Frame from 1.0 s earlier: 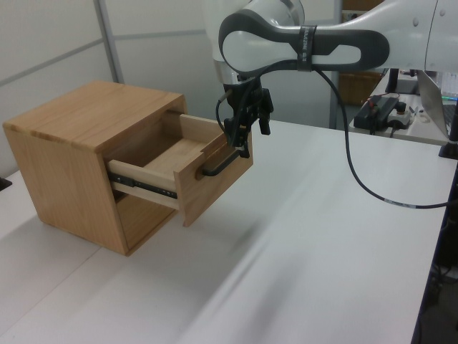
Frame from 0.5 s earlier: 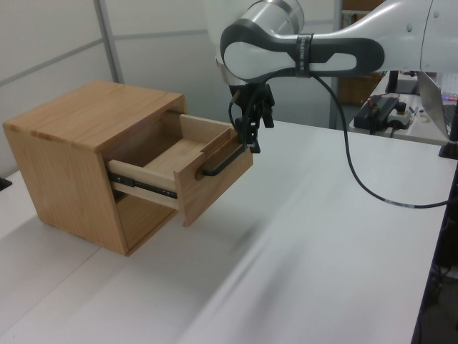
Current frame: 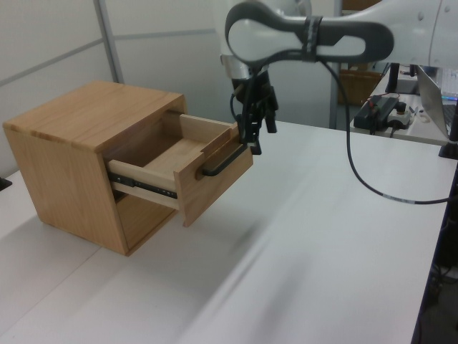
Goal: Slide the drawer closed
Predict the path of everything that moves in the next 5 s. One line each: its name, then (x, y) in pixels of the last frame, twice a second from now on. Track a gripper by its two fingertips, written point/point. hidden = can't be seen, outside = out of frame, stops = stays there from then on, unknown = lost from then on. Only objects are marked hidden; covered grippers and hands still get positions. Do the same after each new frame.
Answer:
wooden drawer with black handle: (180, 163) (180, 163) (180, 163) (180, 163) (180, 163) (180, 163) (172, 161) (154, 155) (137, 149) (123, 145) (119, 143)
gripper: (272, 133)/(257, 153) (291, 130)/(273, 145) (288, 138)/(260, 151) (282, 144)/(248, 157) (279, 151)/(262, 164) (257, 171)/(255, 173) (232, 175)/(232, 175) (207, 171)/(207, 171) (186, 164)/(186, 165) (167, 160)/(166, 160) (159, 159)/(159, 160)

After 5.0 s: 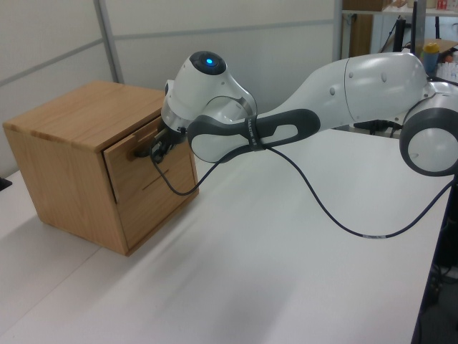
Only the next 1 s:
gripper: (159, 159)/(159, 160) (181, 162)/(181, 162) (223, 162)/(223, 162)

